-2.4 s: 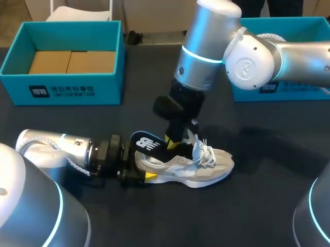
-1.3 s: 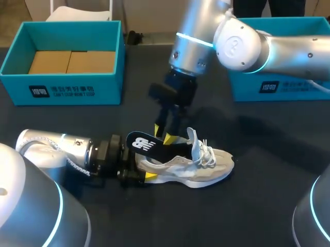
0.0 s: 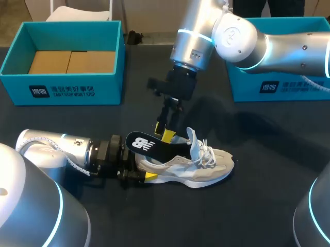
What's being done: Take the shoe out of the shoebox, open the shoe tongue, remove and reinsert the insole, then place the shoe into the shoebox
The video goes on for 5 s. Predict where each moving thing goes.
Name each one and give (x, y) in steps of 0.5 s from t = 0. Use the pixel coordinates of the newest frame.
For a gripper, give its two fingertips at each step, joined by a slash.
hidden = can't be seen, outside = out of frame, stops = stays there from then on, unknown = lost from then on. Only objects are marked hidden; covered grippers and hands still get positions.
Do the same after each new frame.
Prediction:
black and blue insole: (168, 151) (168, 151) (168, 151) (167, 150) (164, 148) (160, 144) (152, 133) (146, 110) (148, 101) (153, 82) (168, 77)
robot's right gripper: (165, 143)/(159, 136) (159, 145)/(157, 142) (160, 151)/(158, 149) (157, 155)/(155, 153) (155, 152)/(154, 152) (146, 141)/(145, 141) (136, 130)/(135, 130) (130, 103)/(130, 102) (133, 103)/(133, 102) (144, 81)/(143, 80) (150, 80)/(150, 79)

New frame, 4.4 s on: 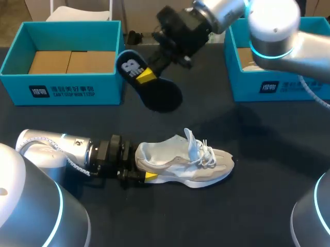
black and blue insole: (150, 83) (165, 78) (183, 80) (186, 83) (190, 93) (198, 100) (205, 106) (211, 111) (213, 113) stops
robot's left gripper: (159, 155)/(157, 175) (159, 155)/(157, 175) (159, 155)/(157, 175) (159, 155)/(157, 175) (159, 155)/(157, 175) (159, 155)/(157, 175) (159, 155)/(157, 175) (159, 155)/(157, 175) (158, 154)/(156, 176) (150, 153)/(149, 175) (143, 151)/(142, 173)
robot's right gripper: (138, 82)/(137, 81) (149, 83)/(148, 83) (172, 74)/(171, 73) (174, 75)/(174, 75) (178, 84)/(178, 84) (184, 88)/(184, 87) (194, 95)/(193, 94) (201, 99)/(201, 98) (202, 103)/(202, 102) stops

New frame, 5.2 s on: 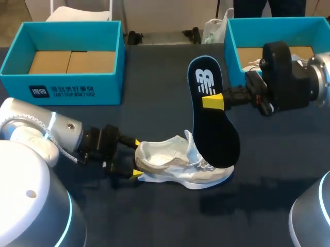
white and beige sneaker: (185, 165) (185, 165) (185, 165) (185, 165) (185, 165) (185, 165) (185, 165) (184, 164) (184, 163) (179, 164) (164, 169)
robot's left gripper: (143, 151)/(142, 173) (138, 146)/(135, 171) (138, 145)/(135, 170) (138, 138)/(135, 162) (146, 134)/(142, 158) (162, 126)/(159, 151) (170, 134)/(169, 154) (170, 141)/(169, 154) (172, 147)/(172, 149) (172, 141)/(171, 142) (167, 141)/(165, 141)

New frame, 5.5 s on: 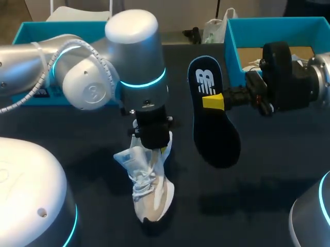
white and beige sneaker: (149, 173) (159, 178) (165, 177) stops
black and blue insole: (213, 114) (213, 114) (213, 114) (213, 114) (213, 114) (215, 109) (218, 98) (221, 86) (222, 78) (217, 75) (213, 72)
robot's left gripper: (161, 152)/(159, 152) (168, 157)/(167, 157) (184, 157)/(176, 158) (198, 128)/(171, 137) (186, 114)/(161, 128) (188, 104)/(168, 120) (180, 80)/(168, 100) (166, 66)/(163, 88) stops
robot's right gripper: (203, 103)/(202, 102) (203, 103)/(202, 102) (203, 103)/(202, 102) (203, 103)/(202, 102) (203, 103)/(202, 102) (203, 103)/(202, 102) (203, 103)/(202, 102) (221, 73)/(221, 73) (214, 61)/(213, 60) (209, 52)/(209, 52) (205, 51)/(205, 51)

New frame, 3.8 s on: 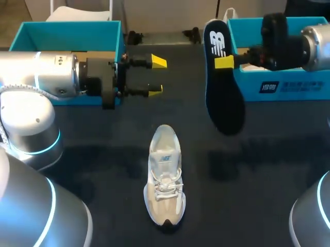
black and blue insole: (223, 79) (219, 76) (215, 73) (209, 71) (199, 71) (192, 72) (188, 73) (187, 74) (187, 74) (187, 74) (188, 71)
robot's left gripper: (166, 66)/(162, 88) (166, 66)/(162, 88) (166, 66)/(162, 88) (163, 66)/(161, 88) (165, 66)/(163, 89) (172, 65)/(170, 87) (176, 65)/(172, 86) (183, 62)/(178, 84) (183, 67)/(180, 79) (185, 68)/(183, 76) (187, 70)/(186, 72)
robot's right gripper: (215, 65)/(215, 65) (213, 51)/(212, 51) (209, 51)/(209, 51) (201, 50)/(201, 50) (195, 50)/(195, 50) (179, 52)/(179, 53) stops

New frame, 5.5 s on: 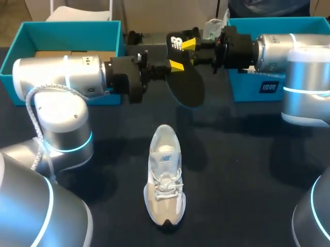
black and blue insole: (184, 71) (167, 72) (158, 69) (154, 66) (147, 62) (146, 65) (149, 77) (155, 84) stops
robot's left gripper: (183, 69)/(182, 70) (163, 70)/(163, 72) (159, 67)/(159, 69) (151, 69)/(151, 71) (146, 66)/(146, 67) (145, 66)/(145, 66) (147, 71)/(147, 70) (155, 76)/(155, 75) stops
robot's right gripper: (181, 48)/(181, 56) (190, 45)/(188, 68) (190, 45)/(188, 68) (190, 45)/(188, 68) (190, 45)/(188, 68) (190, 45)/(188, 68) (190, 46)/(188, 68) (193, 47)/(198, 68) (185, 38)/(198, 60) (165, 27)/(188, 48) (143, 22)/(175, 39)

